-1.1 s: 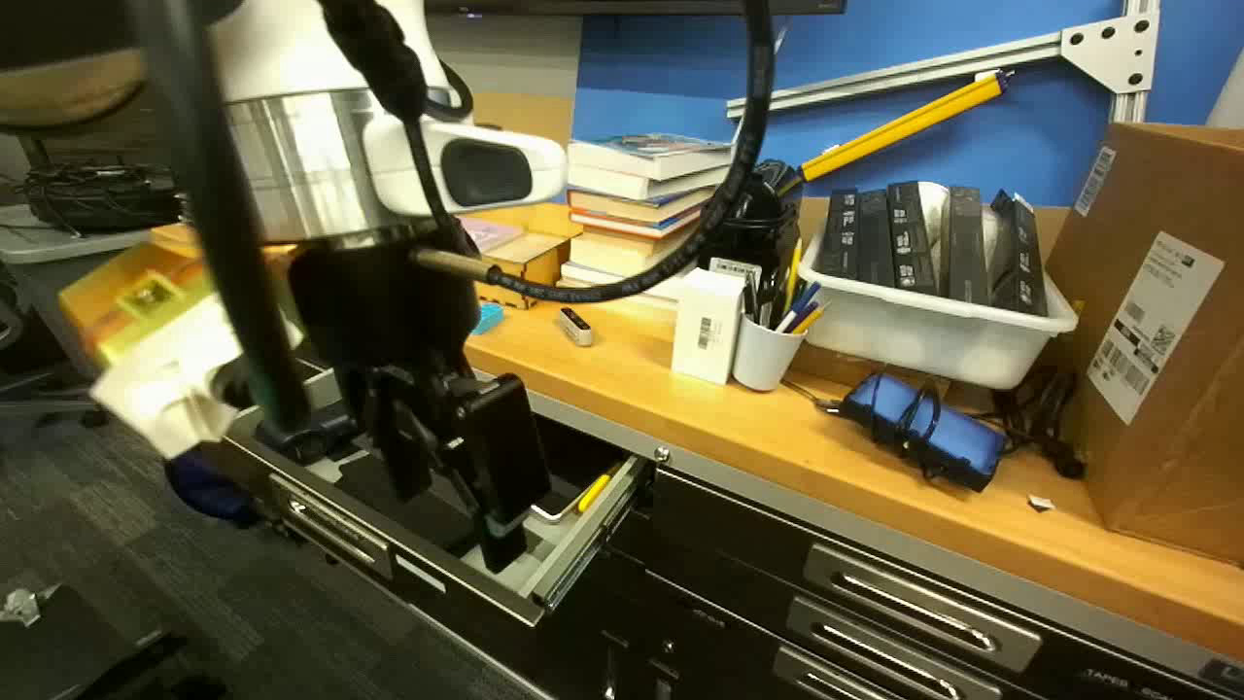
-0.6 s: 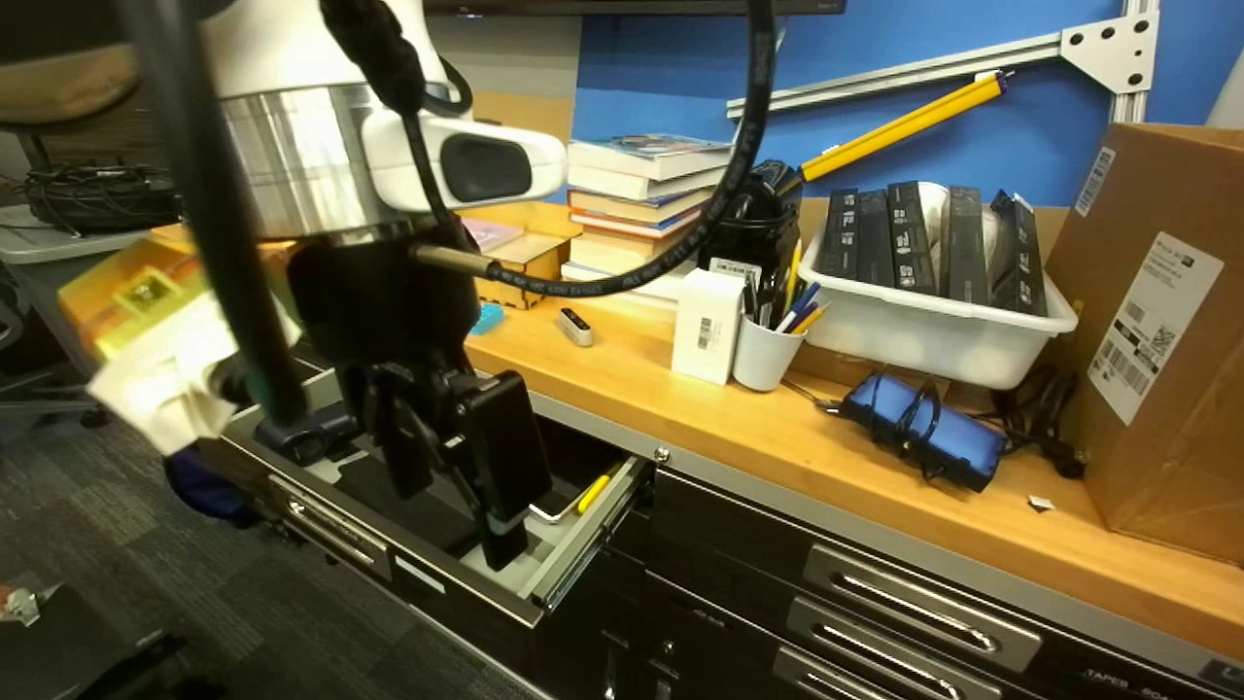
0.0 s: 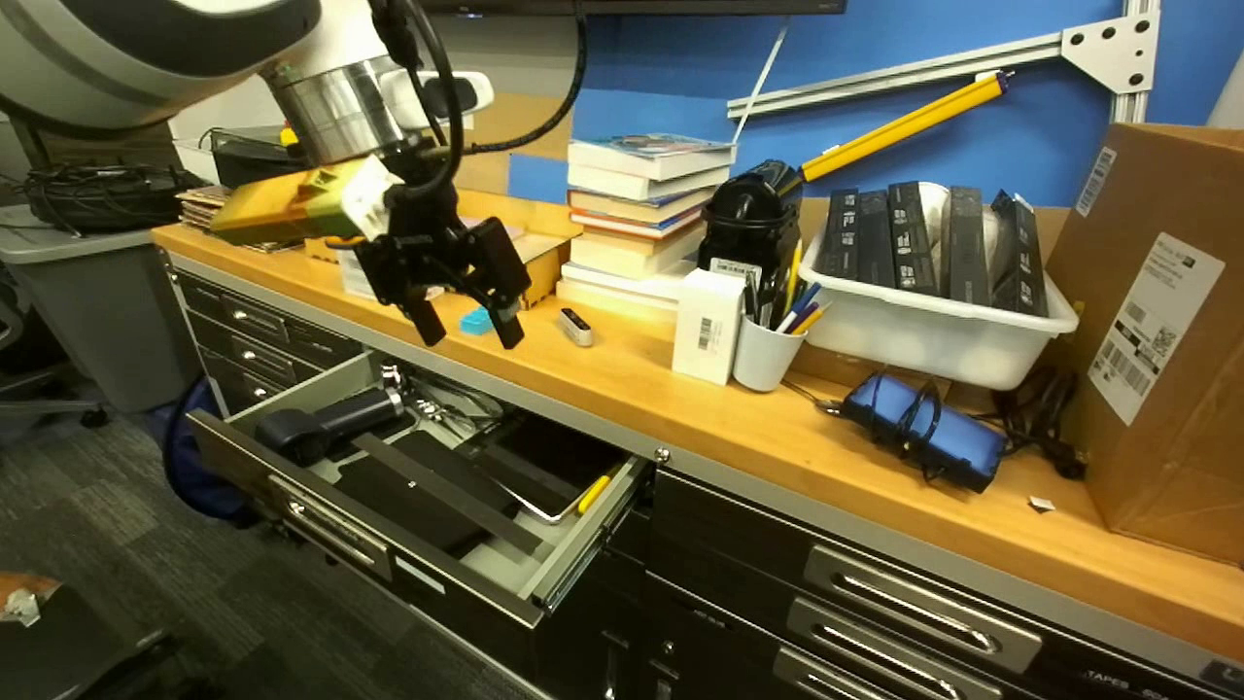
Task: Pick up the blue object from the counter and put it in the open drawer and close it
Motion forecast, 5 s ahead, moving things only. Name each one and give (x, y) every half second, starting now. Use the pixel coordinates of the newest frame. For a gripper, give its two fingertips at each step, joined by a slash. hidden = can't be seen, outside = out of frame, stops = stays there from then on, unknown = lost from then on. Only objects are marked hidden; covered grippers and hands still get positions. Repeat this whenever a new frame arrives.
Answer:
blue toy block: (482, 319) (482, 319) (482, 319) (482, 319) (485, 322) (476, 362) (445, 452) (433, 476) (424, 494) (441, 480) (485, 446)
black drawer with metal handle: (432, 486) (432, 486) (432, 486) (432, 486) (432, 486) (432, 486) (432, 486) (432, 486) (432, 486) (438, 482) (472, 463)
gripper: (513, 341)/(441, 341) (490, 310)/(431, 312) (498, 308)/(448, 306) (503, 328)/(468, 325) (496, 328)/(477, 326) (492, 357)/(470, 357) (452, 468)/(428, 465) (451, 482)/(401, 476) (442, 547)/(368, 535) (440, 584)/(372, 571) (472, 522)/(426, 511)

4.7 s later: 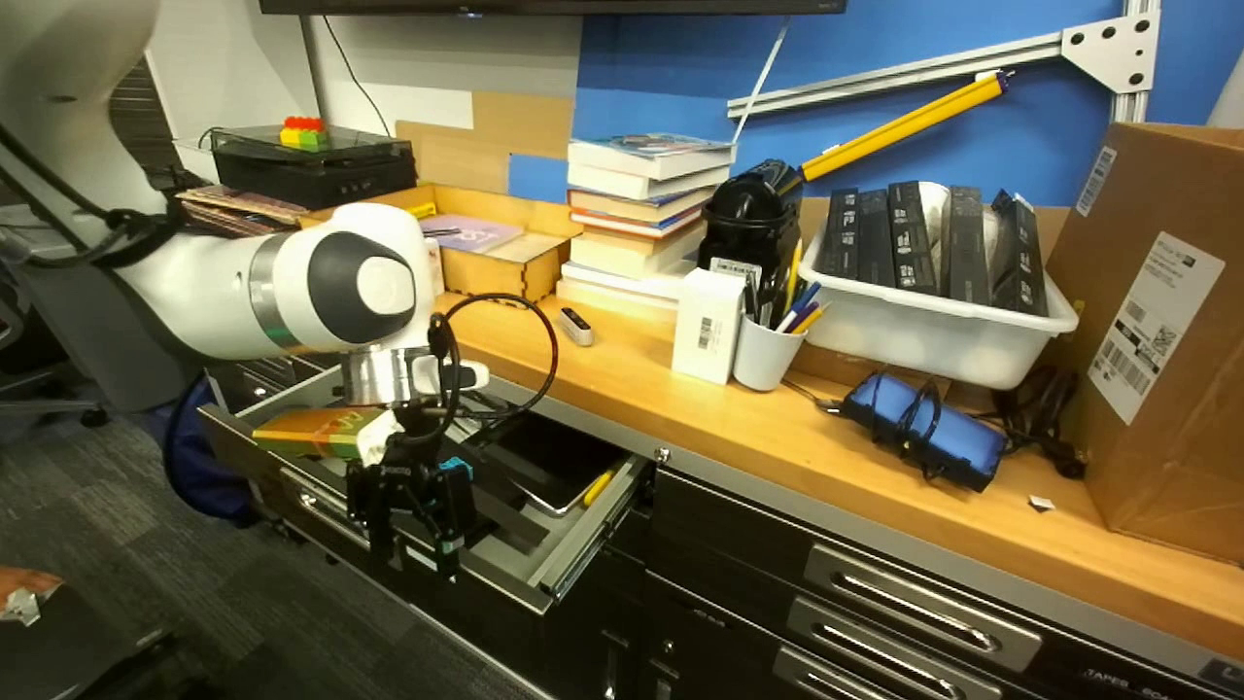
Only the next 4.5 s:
blue toy block: (451, 473) (502, 432) hidden hidden hidden hidden hidden hidden hidden hidden
black drawer with metal handle: (441, 480) (487, 455) (500, 448) (510, 444) stops
gripper: (447, 573)/(386, 561) (484, 497)/(444, 488) (502, 447)/(472, 439) (518, 416)/(490, 406) (503, 382)/(470, 370) (424, 398)/(376, 386) (428, 433)/(371, 422) (460, 426)/(415, 417) (488, 411)/(453, 402) (487, 412)/(455, 403)

